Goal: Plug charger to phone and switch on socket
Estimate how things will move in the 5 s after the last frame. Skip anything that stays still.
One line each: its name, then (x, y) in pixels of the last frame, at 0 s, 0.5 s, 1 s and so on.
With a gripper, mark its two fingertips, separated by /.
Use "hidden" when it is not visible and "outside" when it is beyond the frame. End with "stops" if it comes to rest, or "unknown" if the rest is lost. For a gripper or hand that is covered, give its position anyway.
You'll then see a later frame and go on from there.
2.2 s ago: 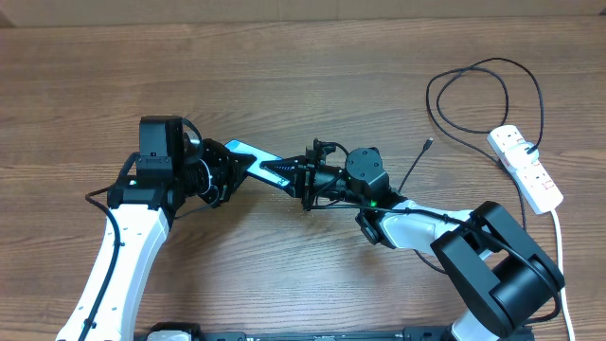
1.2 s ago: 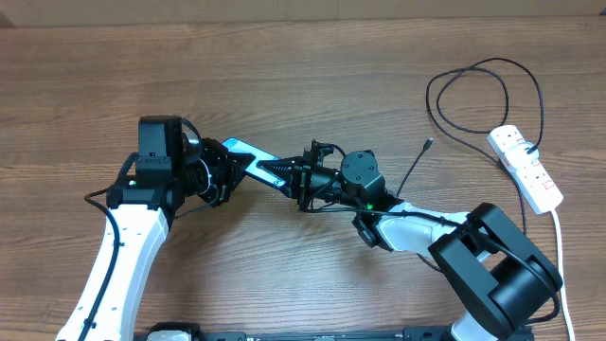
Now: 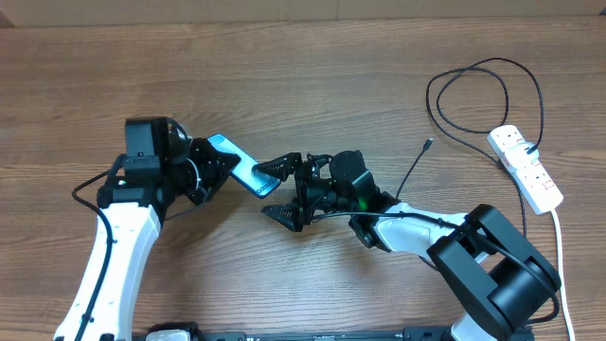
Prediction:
blue-screen Galaxy smartphone: (243, 166) (252, 190) (255, 201) (261, 198) (266, 195) stops
black charging cable: (474, 151) (474, 151) (474, 151) (474, 151) (474, 151) (474, 151) (474, 151) (473, 154) (473, 160) stops
robot's left gripper: (235, 163)/(236, 163) (249, 186)/(249, 186) (252, 195)/(252, 195) (260, 191)/(260, 191) (269, 187)/(269, 187) stops
robot's right gripper: (255, 171)/(265, 207) (273, 191)/(298, 213) (338, 169)/(371, 191) (407, 140)/(445, 161) (421, 141)/(447, 153) (411, 144)/(432, 153) (417, 150)/(434, 156) (407, 157)/(407, 157) (395, 213)/(398, 214) (360, 197)/(399, 206) (378, 192)/(407, 199)

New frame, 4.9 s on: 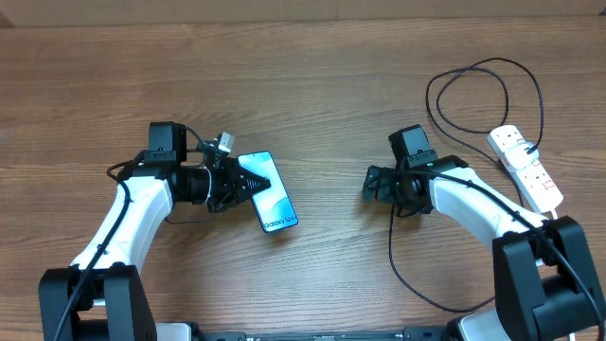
blue-screen Galaxy smartphone: (268, 192) (268, 192) (268, 192) (269, 187) (269, 170) (273, 155) (286, 158) (294, 143) (304, 147) stops
black charging cable: (473, 164) (473, 164) (473, 164) (471, 168) (468, 174) (466, 178) (466, 178) (462, 172) (455, 169) (451, 168) (447, 166)
robot's left gripper: (266, 185)/(266, 185) (266, 185)/(266, 185) (266, 185)/(266, 185) (266, 185)/(266, 185) (268, 149)/(268, 149) (268, 149)/(268, 149) (283, 154)/(283, 154) (292, 135)/(292, 135) (304, 142)/(304, 142) (309, 144)/(309, 144) (309, 145)/(309, 145)
robot's right gripper: (370, 191)/(408, 200) (392, 197)/(403, 200) (397, 202)/(398, 202) (378, 208)/(378, 208) (349, 241)/(349, 241) (362, 273)/(362, 273) (375, 288)/(375, 288) (356, 243)/(356, 243) (332, 234)/(332, 234) (318, 220)/(318, 220) (316, 214)/(316, 214)

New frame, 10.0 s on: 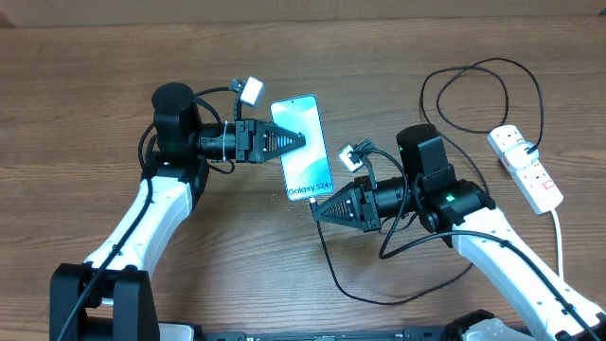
blue-screen Galaxy smartphone: (302, 148) (302, 148) (302, 148) (301, 147) (300, 147) (299, 145) (301, 144) (301, 145) (300, 145) (297, 143) (290, 134)
robot's left gripper: (302, 142)/(302, 142) (302, 142)/(302, 142) (302, 143)/(302, 143) (301, 142)/(301, 142) (301, 142)/(301, 142) (301, 141)/(301, 141) (304, 142)/(304, 142) (311, 151)/(311, 151) (321, 164)/(321, 164) (301, 144)/(301, 144) (297, 136)/(297, 136)
robot's right gripper: (316, 214)/(316, 214) (316, 214)/(316, 214) (316, 213)/(316, 213) (315, 209)/(315, 209) (314, 207)/(314, 207) (313, 203)/(313, 203) (313, 203)/(313, 203) (313, 203)/(313, 203) (312, 202)/(314, 198) (311, 217)/(323, 207) (308, 212)/(318, 205)

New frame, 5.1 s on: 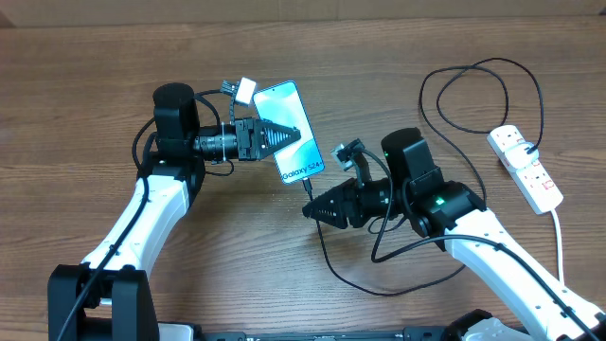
blue-screen Galaxy smartphone: (289, 133) (292, 140) (296, 147) (298, 154) (299, 154) (304, 152) (306, 156) (301, 166) (286, 177) (282, 160) (288, 169)
robot's left gripper: (297, 136)/(297, 136) (298, 139)/(298, 139) (300, 155)/(300, 155) (308, 160)/(308, 160) (308, 160)/(308, 160) (313, 163)/(313, 163) (317, 168)/(317, 168) (311, 172)/(311, 172) (291, 188)/(291, 188) (283, 155)/(283, 155) (301, 179)/(301, 179)
robot's right gripper: (306, 211)/(315, 204) (308, 205)/(308, 205) (307, 215)/(307, 215) (309, 216)/(309, 216) (308, 215)/(308, 215) (308, 214)/(308, 214) (309, 216)/(311, 214) (305, 204)/(320, 196) (307, 201)/(339, 190) (312, 182)/(346, 176) (335, 175)/(370, 181)

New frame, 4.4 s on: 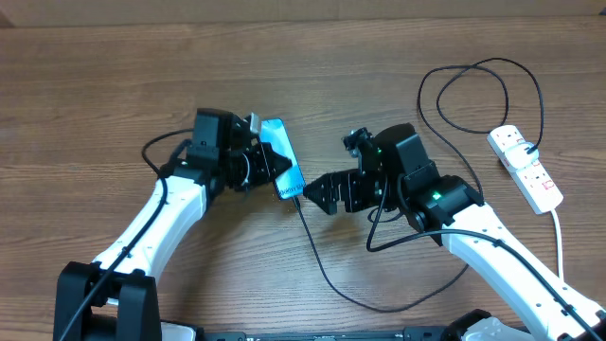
blue-screen Galaxy smartphone: (280, 158) (286, 167) (293, 176) (296, 181) stops
robot's left gripper: (287, 164)/(287, 163) (297, 170)/(297, 170) (306, 187)/(306, 187) (300, 189)/(304, 188) (295, 189)/(304, 187) (292, 185)/(305, 182) (284, 186)/(299, 183) (280, 186)/(298, 182) (272, 186)/(295, 180) (245, 192)/(284, 183) (218, 177)/(261, 169)
robot's right gripper: (308, 190)/(343, 182) (333, 173)/(367, 178) (342, 178)/(379, 185) (342, 179)/(379, 186) (365, 165)/(403, 177) (463, 145)/(493, 179) (512, 152)/(535, 180) (541, 162)/(556, 186) (549, 152)/(562, 170) (544, 163)/(547, 166) (544, 159)/(544, 159)

